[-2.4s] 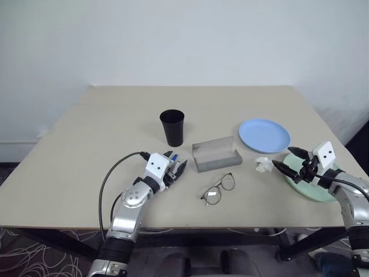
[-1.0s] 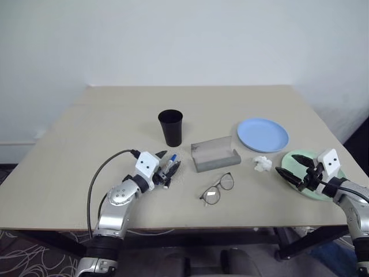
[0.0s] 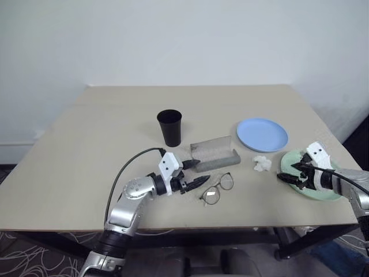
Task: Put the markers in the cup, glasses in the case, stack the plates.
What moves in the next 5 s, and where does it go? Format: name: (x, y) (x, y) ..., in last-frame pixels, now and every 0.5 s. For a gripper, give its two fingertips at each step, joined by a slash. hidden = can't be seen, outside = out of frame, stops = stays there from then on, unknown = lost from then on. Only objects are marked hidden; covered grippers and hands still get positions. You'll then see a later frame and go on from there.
green plate: (314, 175) (315, 170) (317, 162) (302, 124) (271, 125) (262, 132) stops
crumpled white tissue: (262, 164) (262, 164) (262, 164) (262, 164) (262, 164) (262, 164) (262, 164) (262, 163) (259, 160) (256, 149) (265, 134)
left gripper: (201, 161)/(210, 176) (202, 161)/(212, 175) (203, 160)/(213, 174) (203, 158)/(213, 172) (202, 154)/(213, 169) stops
right gripper: (291, 165)/(277, 175) (292, 164)/(282, 171) (295, 162)/(292, 166) (282, 134)/(280, 137) (258, 133)/(256, 137) (253, 135)/(248, 142) (258, 143)/(254, 152) (263, 154)/(261, 164) (263, 156)/(260, 165) (261, 150)/(259, 154) (266, 138)/(265, 141)

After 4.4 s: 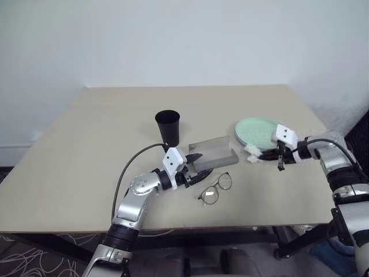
crumpled white tissue: (254, 153) (265, 133) (264, 136) (263, 139) stops
left gripper: (203, 155)/(213, 168) (202, 155)/(213, 168) (201, 154)/(212, 168) (200, 154)/(210, 167) (202, 160)/(210, 173) (204, 173)/(209, 185) (206, 177)/(212, 188) (206, 181)/(212, 190) (214, 181)/(220, 188) (218, 184)/(223, 190) (217, 181)/(221, 185)
right gripper: (259, 154)/(258, 158) (268, 137)/(266, 139) (262, 142)/(260, 149) (256, 146)/(253, 159) (251, 150)/(249, 165) (247, 155)/(245, 170) (242, 162)/(240, 179) (241, 163)/(236, 181) stops

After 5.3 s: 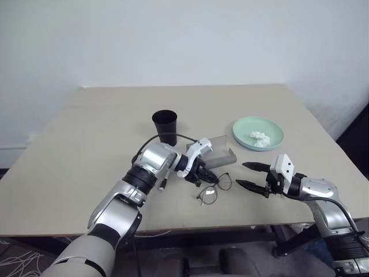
eyeglasses: (216, 189) (216, 189) (217, 189) (219, 183) (223, 152) (218, 147) (212, 152) (213, 157) (216, 164) (218, 164) (220, 165)
grey glasses case: (213, 154) (213, 154) (213, 154) (213, 154) (213, 154) (213, 154) (213, 154) (214, 155) (215, 159) (217, 160) (219, 160)
left gripper: (217, 178)/(219, 181) (216, 173)/(219, 177) (216, 183)/(218, 188) (220, 180)/(221, 182) (223, 151)/(224, 154) (219, 145)/(220, 147) (212, 151)/(213, 153) (213, 157)/(214, 159) (216, 165)/(217, 167) (219, 161)/(220, 166) (222, 146)/(225, 156)

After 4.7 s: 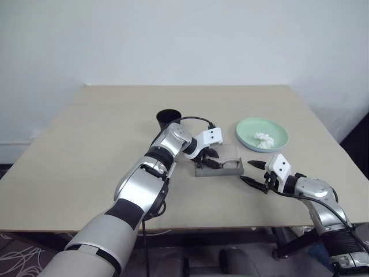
grey glasses case: (219, 160) (219, 160) (219, 160) (219, 160) (219, 164) (219, 167) stops
left gripper: (219, 158)/(222, 167) (224, 138)/(227, 148) (205, 127)/(211, 134) (199, 133)/(205, 139) (209, 145)/(213, 150) (211, 157)/(214, 162) (213, 146)/(217, 150) (195, 141)/(206, 147) (184, 145)/(194, 152) (176, 154)/(187, 160) (175, 159)/(185, 165)

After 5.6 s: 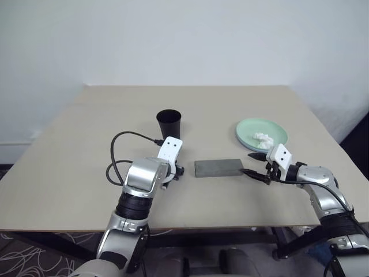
black-capped marker: (169, 175) (172, 175) (173, 158) (171, 114) (163, 88) (167, 95) hidden hidden hidden (170, 129) (170, 129)
left gripper: (172, 164)/(183, 170) (174, 167)/(180, 170) (174, 151)/(177, 152) (172, 107)/(176, 107) (164, 81)/(168, 82) (167, 87)/(171, 88) (161, 88)/(175, 91) (158, 93)/(175, 96) (155, 111)/(171, 116) (154, 151)/(167, 156) (162, 163)/(175, 168)

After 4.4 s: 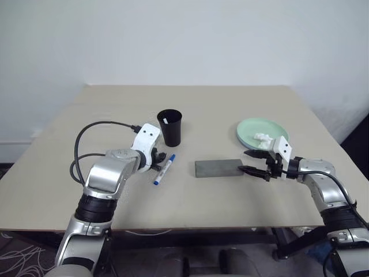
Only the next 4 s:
blue-capped marker: (164, 170) (164, 170) (168, 169) (184, 125) (182, 97) hidden hidden hidden (169, 125)
left gripper: (152, 148)/(166, 154) (160, 160)/(173, 166) (168, 165)/(173, 167) (183, 123)/(188, 126) (180, 96)/(185, 98) (169, 93)/(181, 98) (165, 100)/(180, 107) (165, 121)/(178, 129) (165, 141)/(176, 151)
right gripper: (243, 152)/(238, 167) (243, 151)/(237, 166) (244, 151)/(238, 166) (244, 150)/(238, 165) (242, 150)/(237, 164) (242, 150)/(236, 164) (246, 150)/(240, 164) (257, 152)/(249, 164) (267, 153)/(258, 163)

